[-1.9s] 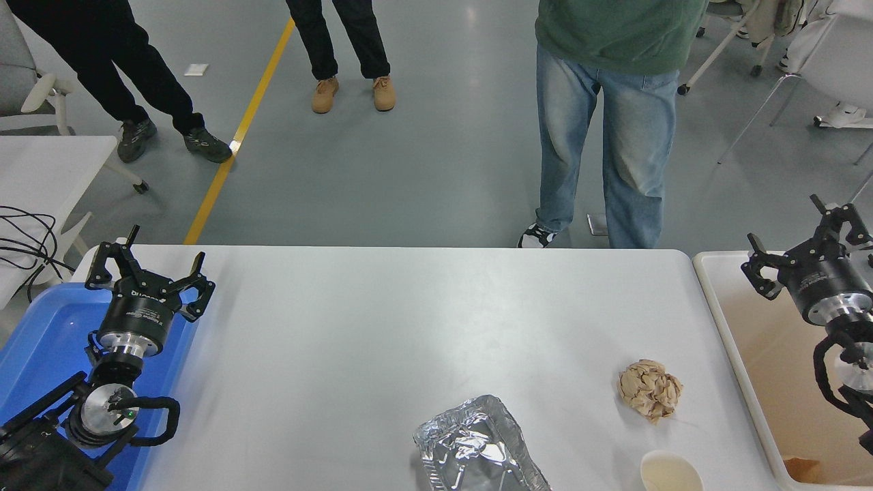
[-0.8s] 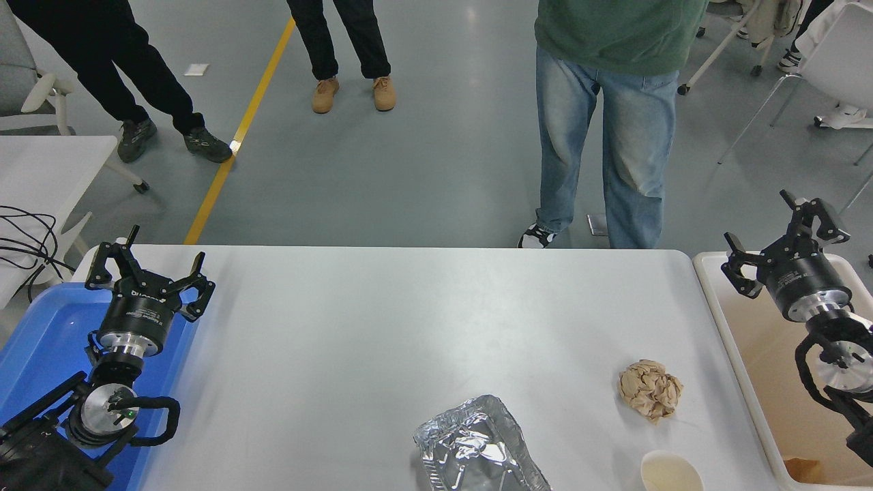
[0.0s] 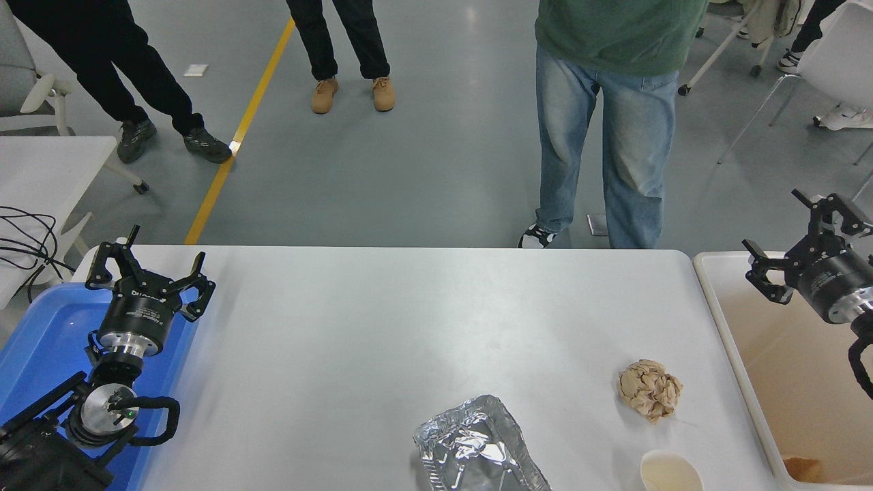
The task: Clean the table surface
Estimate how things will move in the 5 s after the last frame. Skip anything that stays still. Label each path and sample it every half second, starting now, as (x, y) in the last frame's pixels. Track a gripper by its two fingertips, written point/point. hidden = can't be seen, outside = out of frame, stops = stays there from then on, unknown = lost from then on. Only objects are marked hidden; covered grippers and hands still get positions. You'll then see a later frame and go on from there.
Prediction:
robot's right gripper: (798, 187)/(749, 234) (771, 193)/(737, 249) (701, 254)/(694, 308) (670, 336)/(696, 363) (679, 404)/(716, 407) (688, 426)/(731, 425) (692, 454)/(738, 449) (683, 481)/(728, 473) (679, 483)/(724, 475) (653, 488)/(696, 479) (655, 485)/(694, 474)

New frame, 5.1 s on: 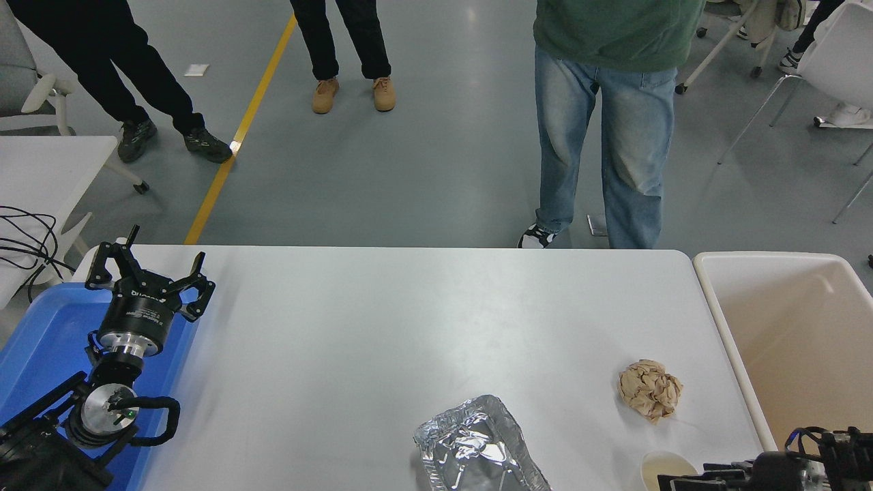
white paper cup: (666, 480) (662, 480) (664, 474) (691, 427) (733, 353) (767, 282) (804, 248) (834, 239) (840, 276) (840, 322) (833, 356)
robot's right gripper: (655, 482)/(690, 472) (666, 482)/(666, 482) (667, 476)/(667, 476) (699, 420)/(699, 420) (739, 350)/(739, 350) (772, 275)/(772, 275) (828, 235)/(828, 235) (856, 236)/(856, 236) (858, 276)/(858, 276) (861, 329)/(861, 329) (842, 367)/(842, 367)

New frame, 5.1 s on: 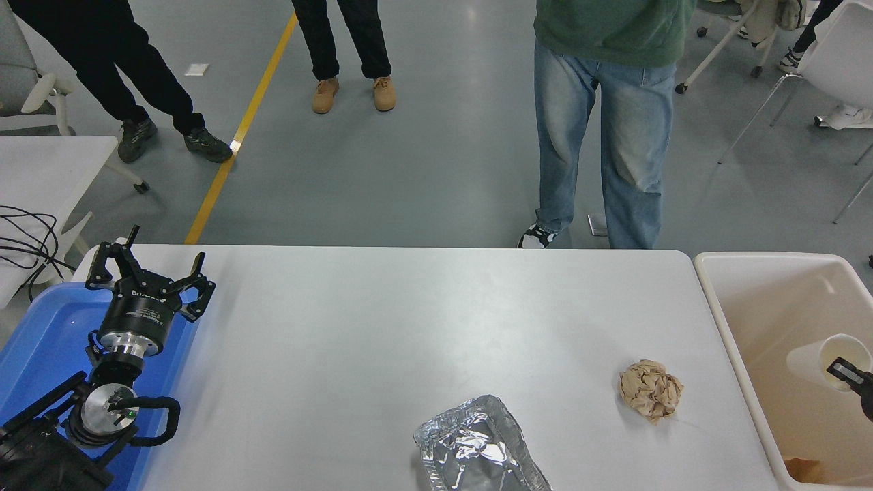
white paper cup: (831, 361) (837, 359) (791, 387) hidden hidden hidden hidden hidden hidden hidden hidden
robot's right gripper: (842, 368)/(842, 368) (852, 365)/(852, 365) (825, 346)/outside (836, 338)/outside (865, 291)/outside outside/(872, 274) (858, 161)/(817, 212) (776, 163)/(728, 209) (724, 204)/(676, 241) (705, 207)/(656, 245) (651, 212)/(622, 261)

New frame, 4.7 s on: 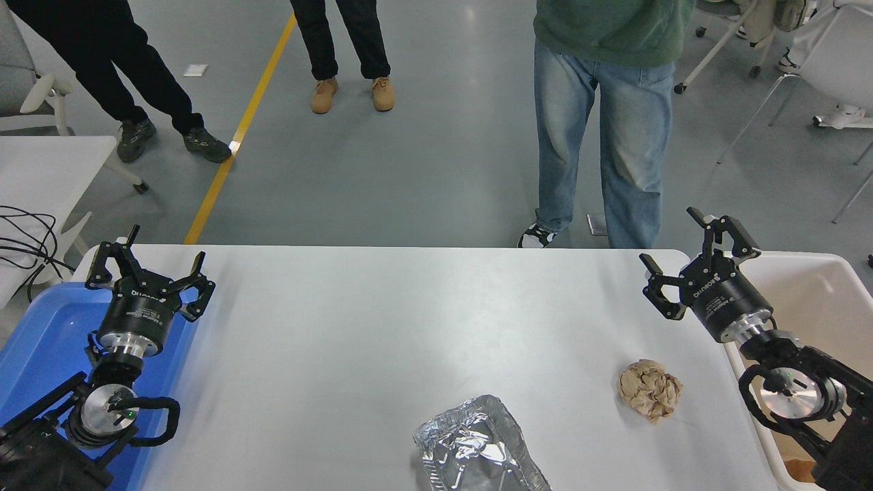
robot's right gripper: (689, 207)/(645, 249) (632, 216)/(610, 266) (578, 268)/(589, 312) (574, 266)/(604, 292) (568, 289)/(607, 297) (550, 352)/(590, 354) (524, 421)/(563, 417) (522, 460)/(562, 444) (505, 478)/(544, 462) (502, 475)/(541, 454) (496, 480)/(532, 453)

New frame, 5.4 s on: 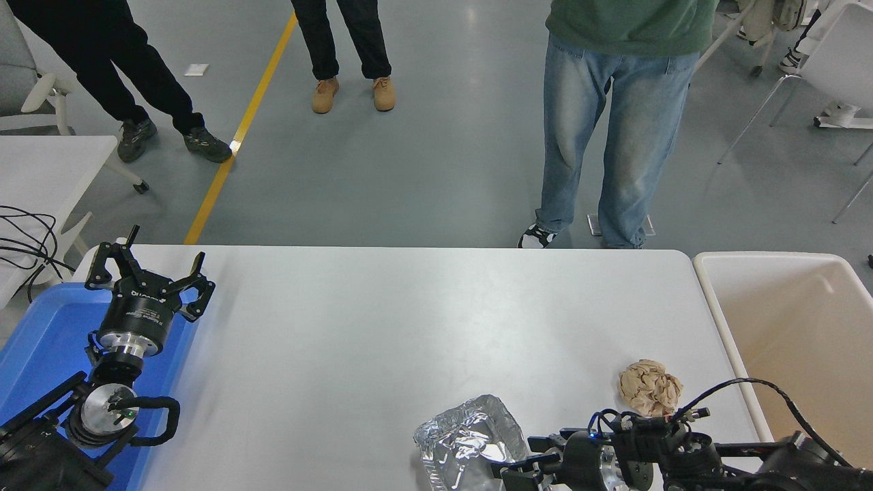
aluminium foil tray: (487, 468) (491, 474) (498, 482) (504, 474) (523, 444) (561, 383) (626, 286) (727, 215) (781, 207) (796, 237) (800, 284)
robot's right gripper: (489, 471)/(517, 450) (502, 448)/(502, 448) (504, 448)/(504, 448) (509, 443)/(509, 443) (532, 411)/(532, 411) (579, 343)/(579, 343) (639, 251)/(639, 251) (755, 192)/(755, 192) (807, 200)/(807, 200) (822, 232)/(822, 232) (828, 280)/(828, 280)

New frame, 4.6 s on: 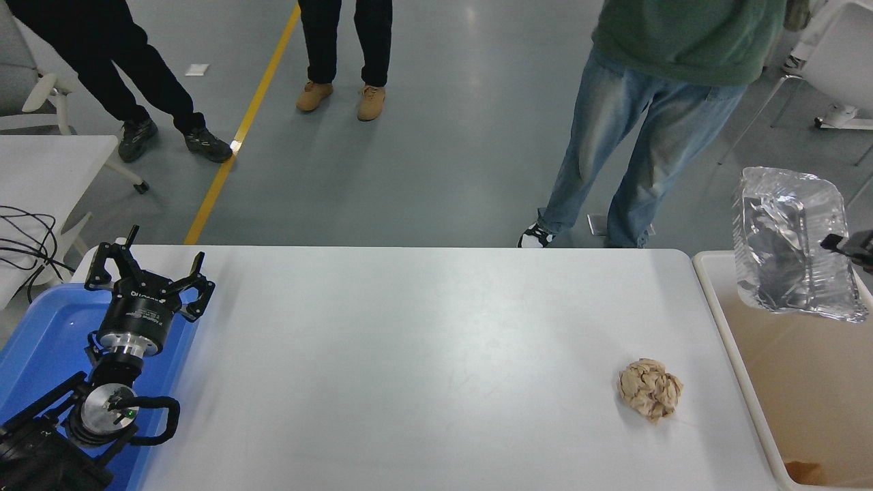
aluminium foil tray: (798, 244) (801, 293) (815, 337) (818, 350) (820, 351) (814, 368) hidden hidden hidden hidden hidden
robot's right gripper: (823, 241)/(823, 241) (827, 287)/(827, 287) (853, 328)/(853, 328) (866, 338)/(866, 338) (860, 339)/(860, 339) (853, 335)/outside (853, 333)/outside outside outside outside outside

